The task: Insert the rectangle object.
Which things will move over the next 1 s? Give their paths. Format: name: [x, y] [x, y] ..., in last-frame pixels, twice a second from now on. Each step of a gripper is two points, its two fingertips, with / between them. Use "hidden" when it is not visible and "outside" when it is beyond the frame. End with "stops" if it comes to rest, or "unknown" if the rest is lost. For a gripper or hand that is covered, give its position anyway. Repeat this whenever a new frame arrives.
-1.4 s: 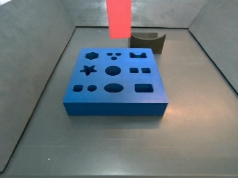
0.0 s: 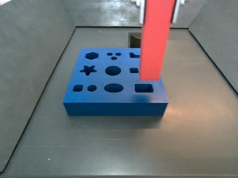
red rectangular block: [155, 34] [150, 52] [149, 67]
robot gripper: [142, 24]/[173, 23] [139, 44]/[167, 44] [140, 60]/[165, 60]

